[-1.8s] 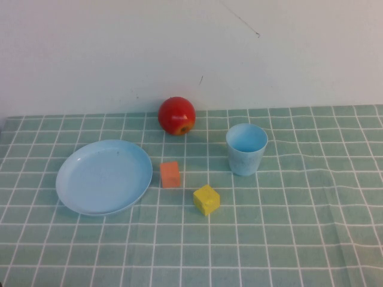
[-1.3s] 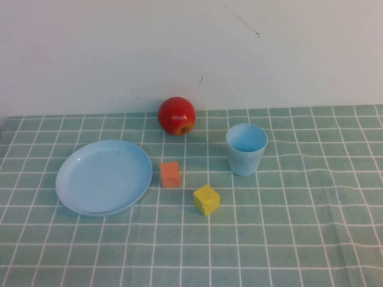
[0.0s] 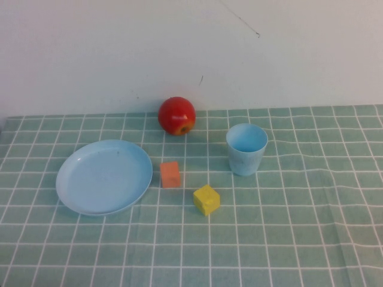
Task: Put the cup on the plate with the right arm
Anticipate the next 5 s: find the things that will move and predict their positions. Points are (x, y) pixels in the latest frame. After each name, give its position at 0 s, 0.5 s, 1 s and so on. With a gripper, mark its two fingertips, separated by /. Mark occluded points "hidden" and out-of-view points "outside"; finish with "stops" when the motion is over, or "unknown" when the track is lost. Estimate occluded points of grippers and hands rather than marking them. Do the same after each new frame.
light blue cup: (247, 149) (247, 149) (247, 149) (247, 149) (247, 149) (247, 149) (247, 149) (247, 147) (247, 144) (229, 143) (142, 148)
robot's right gripper: outside outside outside outside (307, 135)/(307, 135) (268, 122)/(277, 103) (247, 125)/(254, 113) (247, 136)/(252, 128) (255, 151)/(256, 147) (242, 116)/(243, 116) (143, 127)/(143, 126)

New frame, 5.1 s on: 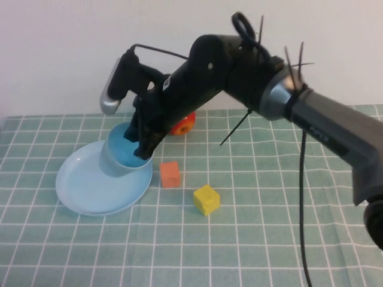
light blue cup: (125, 149) (122, 160) (113, 165) (108, 162) (111, 161) stops
robot's right gripper: (131, 135)/(131, 134) (126, 162)/(126, 161) (116, 155)/(121, 142) (105, 143)/(112, 129) (180, 35)/(181, 34) (228, 31)/(229, 31) (235, 110)/(235, 110) (240, 201)/(240, 201) (326, 117)/(326, 117) outside outside

